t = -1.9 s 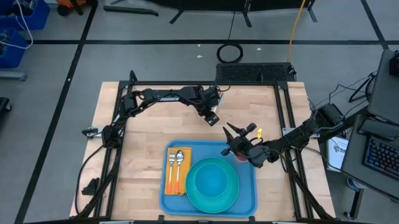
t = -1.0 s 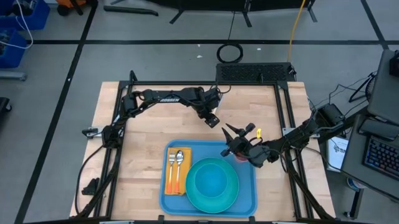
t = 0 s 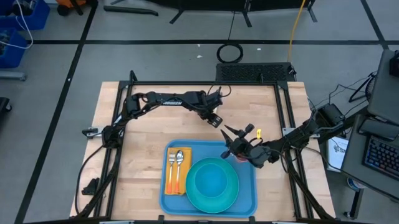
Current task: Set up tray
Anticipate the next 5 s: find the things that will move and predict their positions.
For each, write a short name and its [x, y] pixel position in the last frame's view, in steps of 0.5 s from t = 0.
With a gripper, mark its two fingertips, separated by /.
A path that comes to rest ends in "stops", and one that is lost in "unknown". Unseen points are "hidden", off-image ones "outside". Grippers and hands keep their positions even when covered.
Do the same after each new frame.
robot's left gripper: [209, 117]/[213, 120] [210, 116]/[214, 119] [208, 118]/[212, 121] [206, 108]/[209, 111] [209, 100]/[212, 100] [210, 112]/[211, 114] [206, 119]/[206, 120] [193, 133]/[193, 135] [190, 145]/[189, 147] [187, 144]/[187, 144] [187, 144]/[186, 146]
robot's right gripper: [222, 129]/[225, 125] [221, 129]/[224, 126] [220, 131]/[223, 127] [224, 129]/[228, 125] [225, 130]/[228, 126] [228, 128]/[232, 124] [231, 125]/[234, 122] [238, 115]/[238, 115] [217, 110]/[217, 110] [221, 100]/[221, 100] [218, 103]/[218, 103]

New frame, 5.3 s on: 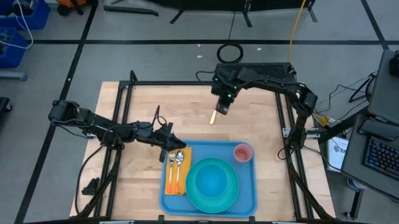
knife with cream handle: [216, 109] [216, 109] [216, 109] [216, 109] [216, 109] [216, 109] [216, 109] [216, 109] [213, 109] [209, 108] [206, 107]
robot's left gripper: [186, 145]/[186, 147] [186, 145]/[186, 146] [184, 147]/[184, 148] [183, 152]/[183, 153] [182, 152]/[182, 154] [182, 153]/[182, 154] [182, 153]/[182, 154] [182, 153]/[182, 155] [182, 153]/[182, 155] [181, 153]/[181, 155] [180, 158]/[179, 160]
robot's right gripper: [219, 107]/[219, 107] [214, 102]/[215, 102] [206, 105]/[213, 105] [204, 110]/[212, 111] [210, 110]/[218, 111] [210, 113]/[218, 113] [210, 115]/[217, 115] [211, 115]/[216, 115] [211, 114]/[213, 114] [211, 113]/[211, 113] [208, 111]/[211, 112]

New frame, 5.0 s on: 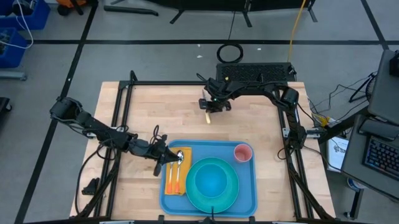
knife with cream handle: [206, 107] [207, 107] [208, 107] [207, 108] [206, 108] [206, 108] [206, 108] [203, 111] [201, 116] [196, 122] [192, 129]
robot's left gripper: [180, 158]/[179, 160] [179, 158]/[179, 160] [179, 158]/[179, 160] [179, 158]/[179, 160] [179, 158]/[179, 160] [179, 158]/[179, 160] [180, 158]/[180, 160] [165, 144]/[164, 146] [143, 125]/[143, 127] [146, 123]/[146, 125] [145, 123]/[145, 125]
robot's right gripper: [208, 111]/[211, 111] [206, 111]/[211, 111] [210, 114]/[213, 113] [209, 114]/[211, 113] [209, 114]/[210, 113] [208, 112]/[210, 112] [208, 113]/[210, 112] [206, 117]/[207, 116] [203, 123]/[205, 122] [197, 128]/[199, 128] [192, 137]/[193, 137]

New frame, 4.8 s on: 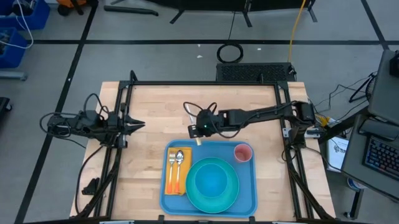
knife with cream handle: [193, 125] [190, 136] [183, 140] [178, 150] [179, 157] [183, 160] [185, 161] [185, 164] stops
blue bowl: [211, 180] [211, 180] [211, 180] [210, 179] [209, 177] [210, 176] [213, 177] [214, 174] stops
robot's right gripper: [194, 132]/[196, 132] [190, 142]/[191, 142] [184, 147]/[185, 147] [174, 155]/[176, 155] [178, 162]/[179, 162] [182, 167]/[183, 168] [184, 166]/[185, 167] [184, 171]/[185, 171] stops

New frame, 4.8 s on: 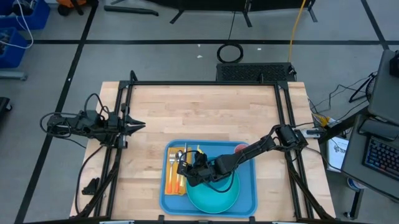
robot's right gripper: [183, 172]/[184, 172] [182, 172]/[184, 172] [182, 172]/[184, 172] [181, 173]/[184, 174] [181, 172]/[184, 174] [172, 167]/[175, 167] [169, 163]/[171, 160] [172, 163]/[172, 162] [184, 153]/[184, 153] [224, 135]/[224, 135] [247, 131]/[247, 131]

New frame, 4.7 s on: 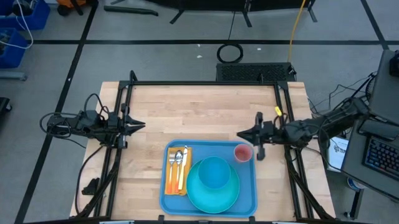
robot's right gripper: [236, 134]/[236, 134] [249, 132]/[249, 132] stops

